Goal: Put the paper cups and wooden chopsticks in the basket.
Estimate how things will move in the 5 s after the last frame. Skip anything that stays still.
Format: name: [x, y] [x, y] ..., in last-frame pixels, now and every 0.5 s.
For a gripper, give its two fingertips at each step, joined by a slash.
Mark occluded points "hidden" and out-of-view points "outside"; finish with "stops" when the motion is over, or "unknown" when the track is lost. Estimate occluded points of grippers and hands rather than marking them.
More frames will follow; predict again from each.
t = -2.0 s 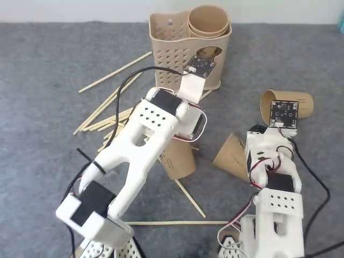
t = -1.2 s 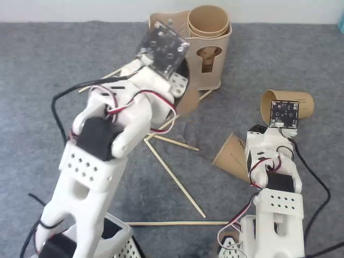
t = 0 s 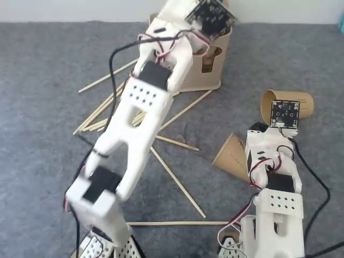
brown paper cup: [207, 10] [208, 17] [209, 23] stops
brown paper cup: [238, 158] [238, 158] [238, 158] [238, 158] [238, 158] [238, 158] [238, 158] [238, 158] [244, 161] [248, 166] [242, 171]
left gripper: outside [203, 6]/[208, 8] [201, 7]/[212, 10] [174, 6]/[188, 9] [116, 27]/[132, 29] [86, 83]/[102, 84] [95, 123]/[110, 124] [103, 137]/[116, 139] [106, 144]/[118, 146] stops
right gripper: [256, 124]/[262, 124] [256, 123]/[262, 123] [256, 123]/[262, 123] [256, 123]/[262, 123] [256, 127]/[262, 127] [246, 129]/[253, 129] [235, 131]/[246, 130] [232, 134]/[246, 132] [243, 141]/[261, 138] [246, 144]/[262, 141] [242, 151]/[253, 148]

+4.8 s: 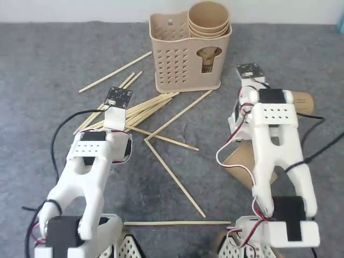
brown paper cup: [249, 168] [228, 176] [248, 152] [234, 90] [220, 28] [212, 6] [212, 10] [213, 15] [211, 20] [210, 23] [210, 23]
right gripper: [244, 148]/[257, 145] [239, 157]/[245, 155] [256, 132]/[261, 130] [245, 77]/[250, 76] [234, 23]/[240, 22] [227, 1]/[232, 1] [230, 3]/[235, 2] [245, 31]/[253, 31] [265, 75]/[277, 78] [275, 105]/[289, 108] [285, 111]/[295, 112]

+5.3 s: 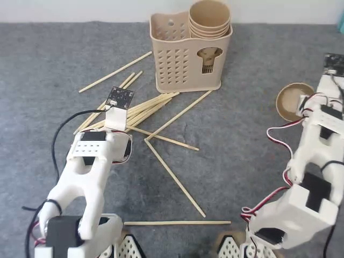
brown paper cup: [296, 102] [285, 84] [262, 48] [212, 7] [217, 11] [217, 8] [207, 9] [213, 9] [210, 12] [210, 17] [210, 19]
left gripper: [106, 144]/[118, 146] [106, 144]/[118, 146] [106, 144]/[118, 146] [106, 144]/[118, 146] [106, 144]/[118, 146] [106, 144]/[118, 146] [106, 144]/[118, 146] [106, 144]/[118, 146] [106, 144]/[118, 146] [104, 144]/[116, 146] [98, 144]/[110, 144]
right gripper: [305, 110]/[310, 113] [298, 90]/[303, 92] [277, 52]/[283, 54] [227, 4]/[232, 4] [230, 8]/[238, 8] [231, 12]/[248, 13] [240, 20]/[256, 23] [232, 39]/[246, 41] [226, 21]/[239, 20] [210, 46]/[224, 45] [201, 81]/[215, 79]

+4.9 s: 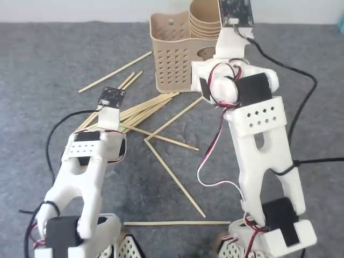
wooden chopstick: [179, 115] [179, 115] [179, 115] [182, 123] [192, 131] [195, 130] [199, 130] [202, 130] stops
left gripper: [102, 144]/[114, 145] [87, 143]/[99, 142] [78, 143]/[90, 140] [78, 143]/[90, 140] [83, 141]/[95, 138] [93, 138]/[104, 133] [102, 134]/[113, 129] [111, 131]/[123, 125] [113, 129]/[122, 124] [114, 128]/[121, 124] [114, 128]/[117, 125]
right gripper: [203, 73]/[218, 71] [193, 99]/[206, 100] [187, 105]/[197, 109] [188, 109]/[192, 111] [196, 118]/[200, 119] [198, 118]/[202, 119] [200, 117]/[205, 118] stops

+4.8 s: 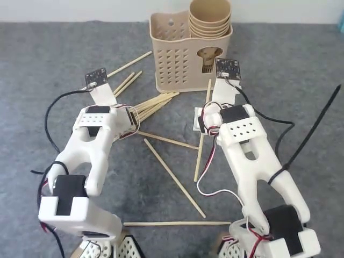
wooden chopstick: [203, 131] [203, 131] [205, 119] [200, 88] [192, 51] [181, 28] [174, 19] hidden [163, 35] stops
wooden chopstick: [155, 137] [155, 138] [133, 159] [121, 158] [116, 149] [114, 146] [113, 145] [114, 146] [114, 147] [114, 147] [105, 128]
left gripper: [114, 127]/[118, 125] [113, 128]/[116, 126] [114, 130]/[117, 129] [106, 116]/[110, 115] [99, 105]/[103, 105] [97, 104]/[102, 104] [97, 104]/[102, 103] [97, 105]/[102, 104] [97, 105]/[102, 105] [97, 105]/[102, 105] [90, 85]/[95, 85]
right gripper: [203, 117]/[207, 118] [203, 117]/[207, 118] [205, 109]/[209, 109] [198, 82]/[204, 82] [184, 30]/[191, 30] outside outside outside [199, 30]/[224, 24] [248, 97]/[270, 95] [246, 150]/[262, 149]

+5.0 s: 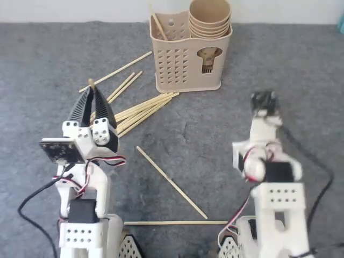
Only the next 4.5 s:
wooden chopstick: [105, 128] [116, 102] hidden hidden [163, 19] [167, 22] [172, 29] [175, 32] stops
left gripper: [90, 85]/[95, 85] [110, 61]/[116, 61] [132, 0]/[138, 0] outside outside outside outside [62, 92]/[77, 87] [79, 120]/[91, 115] [78, 120]/[90, 116]
right gripper: [246, 150]/[262, 149] [235, 164]/[249, 162] [234, 164]/[248, 162] [234, 163]/[248, 161] [234, 163]/[247, 161] [231, 165]/[244, 162] [226, 167]/[239, 163] [213, 166]/[225, 160] [186, 162]/[198, 154] [161, 166]/[171, 157]

